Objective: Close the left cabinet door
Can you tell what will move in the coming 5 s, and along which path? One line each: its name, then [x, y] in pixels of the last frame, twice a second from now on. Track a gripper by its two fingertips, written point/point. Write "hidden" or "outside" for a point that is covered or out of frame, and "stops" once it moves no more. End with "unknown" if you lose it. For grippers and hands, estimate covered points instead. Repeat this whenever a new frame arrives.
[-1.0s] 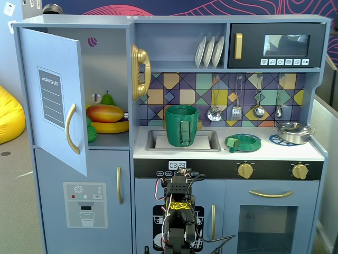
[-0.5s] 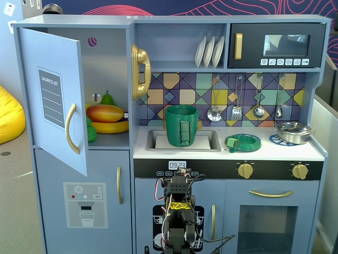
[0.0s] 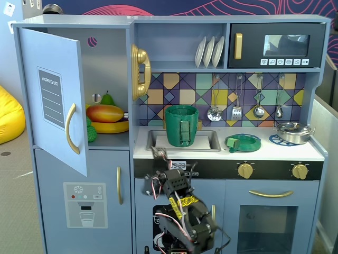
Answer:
blue cabinet door with shopping list: [55, 97] [55, 97] [55, 97] [55, 97] [62, 95] [69, 92] [74, 90] [76, 87] stops
gripper: [153, 195]/[153, 195] [115, 151]/[114, 151] [98, 129]/[98, 129] [74, 133]/[74, 133] [57, 134]/[57, 135] [77, 119]/[77, 119] [101, 103]/[100, 103] [115, 97]/[115, 97] [124, 100]/[124, 101] [162, 142]/[162, 142] [183, 191]/[182, 191]

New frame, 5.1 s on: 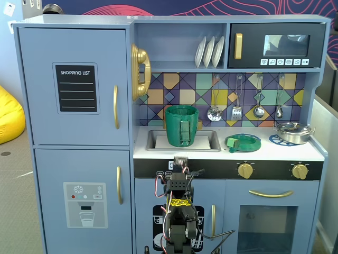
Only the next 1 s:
gripper: [184, 203]/[184, 203] [186, 231]/[186, 231] [187, 230]/[187, 230]

